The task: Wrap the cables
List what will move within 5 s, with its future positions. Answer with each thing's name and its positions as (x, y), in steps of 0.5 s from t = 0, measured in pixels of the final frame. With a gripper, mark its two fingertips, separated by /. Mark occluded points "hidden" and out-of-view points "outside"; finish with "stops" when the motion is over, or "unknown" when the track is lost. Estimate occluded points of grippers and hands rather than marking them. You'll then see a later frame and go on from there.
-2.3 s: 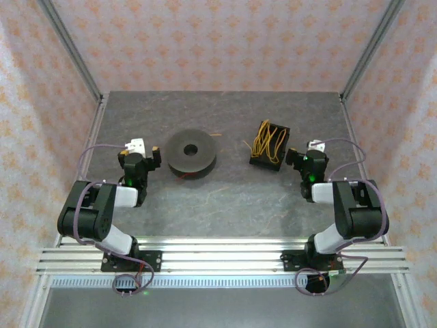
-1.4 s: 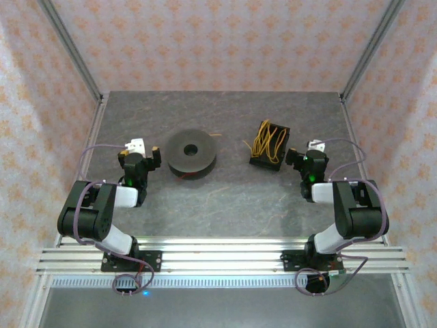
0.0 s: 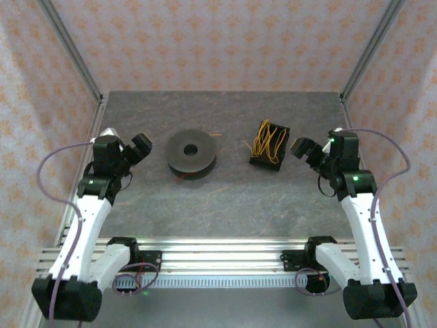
dark grey cable spool: (191, 154) (191, 154) (190, 151) (181, 137) (171, 137) stops
robot's left gripper: (125, 155)/(144, 140) (159, 157)/(169, 143) (174, 148)/(176, 143) (172, 123)/(172, 123) (173, 121)/(173, 121) (170, 119)/(180, 119) (166, 116)/(182, 115) (169, 115)/(190, 115) (221, 131)/(238, 132) (236, 143)/(248, 141) (243, 147)/(246, 146)
robot's right gripper: (297, 146)/(318, 159) (287, 153)/(305, 166) (286, 153)/(303, 166) (284, 150)/(301, 164) (281, 144)/(296, 156) (279, 145)/(294, 157) (279, 144)/(294, 156) (277, 145)/(291, 157) (278, 138)/(287, 144) (279, 141)/(284, 145) (279, 142)/(279, 142)

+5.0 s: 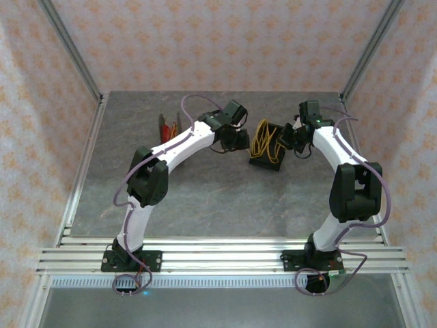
yellow cable: (265, 141) (268, 123) (271, 105) (272, 94) (270, 94) (268, 94) (269, 126) (270, 147) (270, 148) (272, 147) (254, 129)
robot's left gripper: (243, 147)/(246, 146) (235, 121)/(235, 121) (153, 74)/(153, 74) (77, 78)/(77, 78) (53, 77)/(53, 77) (68, 70)/(68, 70) (189, 71)/(189, 71) (198, 76)/(198, 76) (198, 77)/(198, 77) (197, 75)/(197, 75) (103, 52)/(103, 52)
robot's right gripper: (279, 142)/(279, 142) (304, 116)/(304, 116) (332, 107)/(332, 107) (379, 127)/(379, 127) (416, 127)/(416, 127) (410, 124)/(410, 124) (337, 157)/(337, 157) (322, 139)/(341, 153) (285, 144)/(299, 151) (279, 158)/(282, 158) (315, 140)/(315, 140)

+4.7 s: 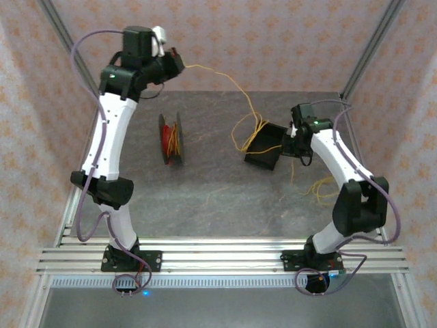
yellow cable: (274, 146) (240, 118) (242, 118) (252, 126) (273, 159) (273, 159) (274, 159) (275, 160) (280, 161) (290, 162) (295, 162)
robot's left gripper: (180, 63)/(180, 63) (76, 49)/(76, 49) (57, 54)/(57, 54) (108, 55)/(108, 55) (181, 65)/(181, 65) (189, 69)/(189, 69) (193, 73)/(193, 73) (193, 74)/(193, 74) (175, 84)/(191, 70) (124, 125)/(150, 114) (149, 136)/(162, 132)
robot's right gripper: (289, 153)/(290, 153) (329, 138)/(329, 138) (351, 143)/(351, 143) (343, 142)/(343, 142) (329, 134)/(341, 148) (306, 108)/(318, 121) (247, 118)/(260, 124) (233, 125)/(241, 127) (241, 121)/(241, 121) (247, 125)/(247, 125) (250, 129)/(250, 129)

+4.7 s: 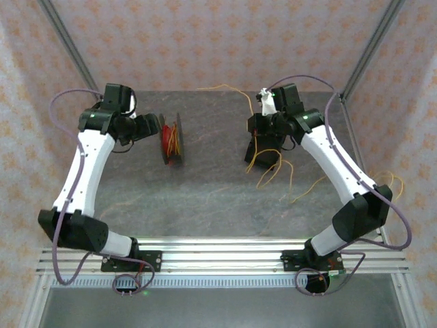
dark grey cable spool: (171, 139) (172, 139) (174, 140) (186, 144) (190, 146) stops
robot's left gripper: (135, 136)/(155, 128) (155, 134)/(163, 133) (163, 135)/(163, 135) (180, 138)/(180, 138) (174, 132)/(186, 134) (146, 119)/(174, 120) (150, 123)/(177, 126) (159, 130)/(182, 132) (171, 136)/(188, 139) (175, 134)/(185, 136) (176, 133)/(185, 135)
robot's right gripper: (249, 126)/(249, 126) (251, 128)/(251, 128) (251, 128)/(251, 128) (257, 128)/(257, 128) (259, 130)/(259, 130) (253, 134)/(253, 133) (244, 130)/(244, 130) (237, 122)/(237, 122) stops

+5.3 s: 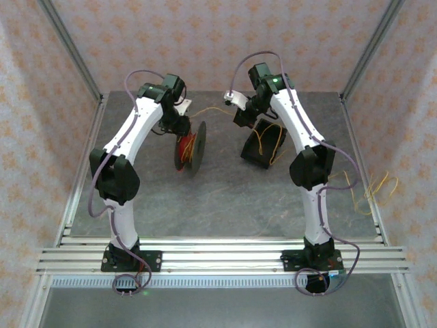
dark grey cable spool: (190, 146) (190, 147) (186, 142) (194, 134) (198, 132) (195, 127) (188, 119) (185, 112) (183, 106) (181, 101) (179, 98)
yellow cable: (296, 156) (296, 156) (293, 156) (294, 155) (294, 154) (292, 153) (287, 149) (282, 147) (278, 144) (275, 141) (273, 139)
black plastic bin: (264, 143) (264, 143) (264, 143) (264, 143) (264, 143) (263, 143) (262, 142) (261, 142) (260, 141) (257, 137) (255, 135)
robot's left gripper: (179, 133)/(184, 134) (182, 134)/(182, 134) (178, 131)/(178, 131) (182, 125)/(182, 125) (182, 121)/(182, 121) (182, 119)/(182, 119) (170, 109)/(170, 109) (163, 107)/(163, 107) (161, 102)/(161, 102) (158, 99)/(158, 99) (156, 98)/(156, 98)
robot's right gripper: (234, 123)/(234, 123) (233, 123)/(233, 123) (232, 123)/(232, 122) (235, 122)/(235, 122) (234, 125)/(234, 125) (232, 124)/(232, 124) (228, 121)/(238, 109) (236, 99)/(250, 100) (245, 122)/(258, 122) (235, 132)/(247, 128) (226, 127)/(243, 124)

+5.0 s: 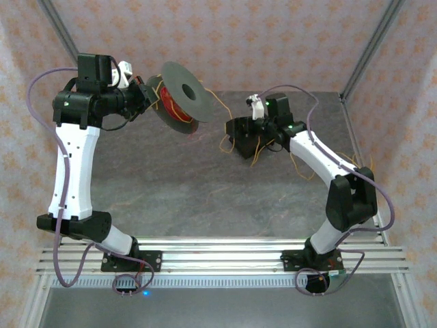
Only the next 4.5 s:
dark grey cable spool: (179, 98) (178, 97) (178, 95) (176, 90) (173, 81) (174, 92) (181, 101) (187, 111) (191, 122) (193, 133)
yellow cable: (273, 139) (273, 139) (272, 139) (269, 140) (267, 142) (270, 141) (276, 140) (282, 139) (286, 135) (287, 131)
robot's left gripper: (156, 98)/(156, 98) (156, 98)/(156, 97) (156, 96)/(156, 96) (154, 94)/(154, 94) (150, 79)/(150, 79) (152, 86)/(152, 86) (159, 90)/(159, 90) (176, 95)/(176, 95) (184, 108)/(184, 108) (187, 115)/(187, 115)
robot's right gripper: (226, 128)/(243, 125) (225, 134)/(237, 132) (223, 145)/(231, 144) (228, 141)/(228, 141) (219, 154)/(219, 154) (217, 148)/(217, 148) (202, 158)/(202, 158) (208, 141)/(208, 141) (217, 122)/(217, 122) (220, 109)/(220, 109)

